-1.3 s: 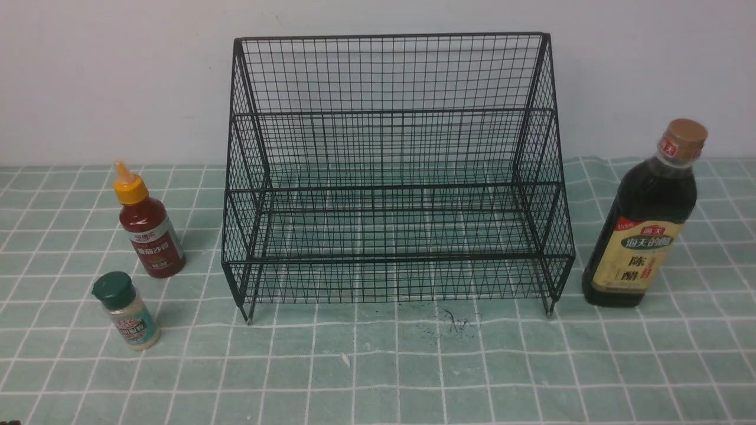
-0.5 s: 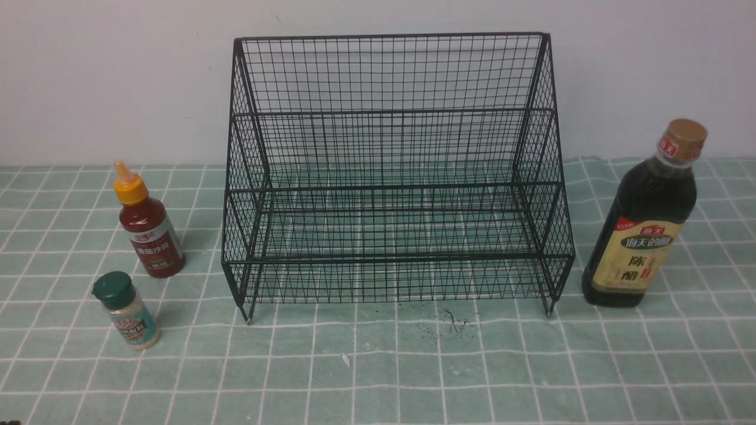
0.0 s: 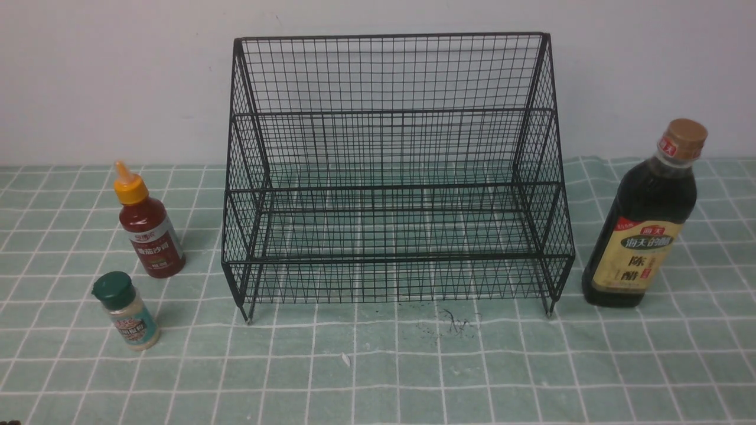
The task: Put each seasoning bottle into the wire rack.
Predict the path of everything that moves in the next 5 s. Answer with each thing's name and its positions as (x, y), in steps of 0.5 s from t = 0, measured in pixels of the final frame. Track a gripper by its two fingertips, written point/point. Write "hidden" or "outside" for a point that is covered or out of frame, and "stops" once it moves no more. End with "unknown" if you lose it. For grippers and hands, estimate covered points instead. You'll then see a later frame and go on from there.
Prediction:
dark vinegar bottle: (645, 220) (645, 220) (645, 220) (647, 218) (658, 210) (678, 132) (620, 102) (557, 132) (540, 145) (530, 166) (520, 187)
right gripper: outside outside outside (681, 101)/(700, 97) (675, 124)/(713, 124) (672, 137)/(722, 141) (589, 12)/(647, 11) (567, 24)/(623, 23) (542, 49)/(597, 47) (526, 78)/(581, 75) (510, 108)/(564, 102)

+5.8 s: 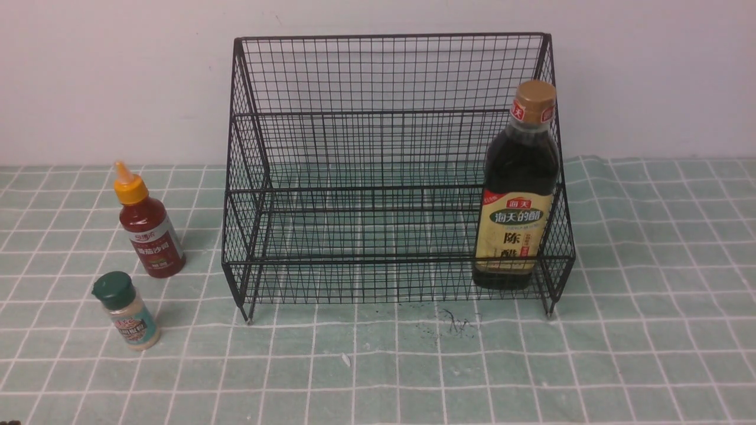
left gripper: outside outside outside outside outside outside outside outside outside (37, 319)/(84, 298) (83, 310)/(129, 298)

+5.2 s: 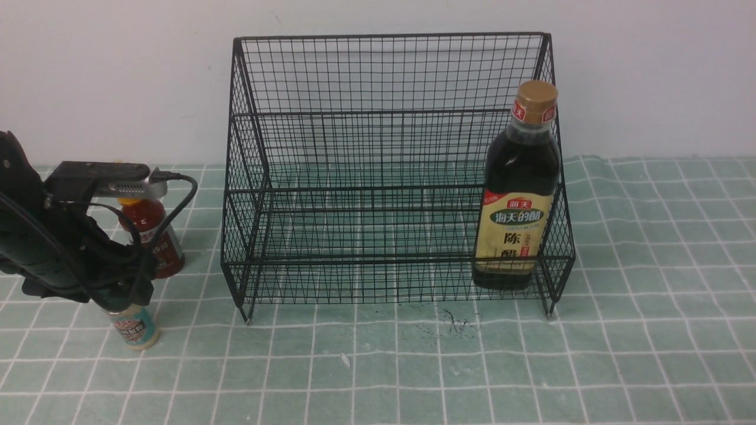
small green-capped spice shaker: (126, 311) (94, 269) (246, 191) (281, 253) stops
red sauce bottle with yellow nozzle: (147, 226) (147, 226) (147, 226) (147, 226) (147, 226) (147, 226) (147, 226) (147, 226) (139, 108) (211, 76) (270, 125)
left gripper: (102, 307)/(147, 299) (66, 260)/(108, 250) (221, 178)/(262, 169) (260, 237)/(299, 238) (207, 149)/(254, 139) (26, 86)/(45, 86) (70, 155)/(116, 156) (106, 199)/(155, 198) outside (232, 57)/(273, 58) (242, 80)/(281, 82)

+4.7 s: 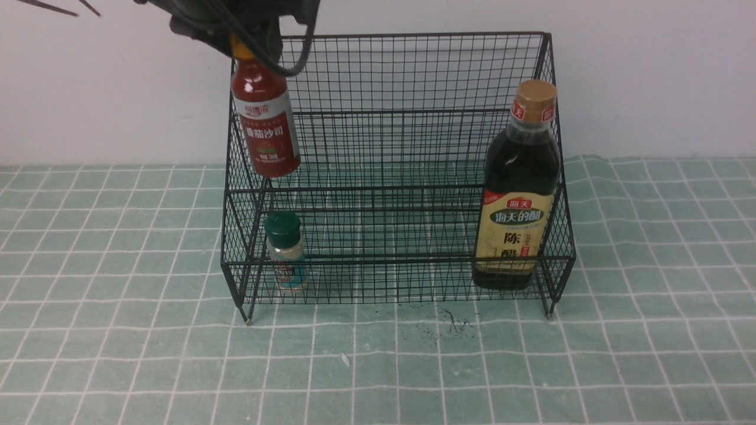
red sauce bottle with yellow nozzle: (263, 106) (274, 138) (292, 176) (304, 189) stops
left gripper: (232, 57)/(273, 58) (248, 95)/(287, 98) (268, 137)/(307, 142) (277, 149)/(319, 154) outside outside outside outside outside outside outside

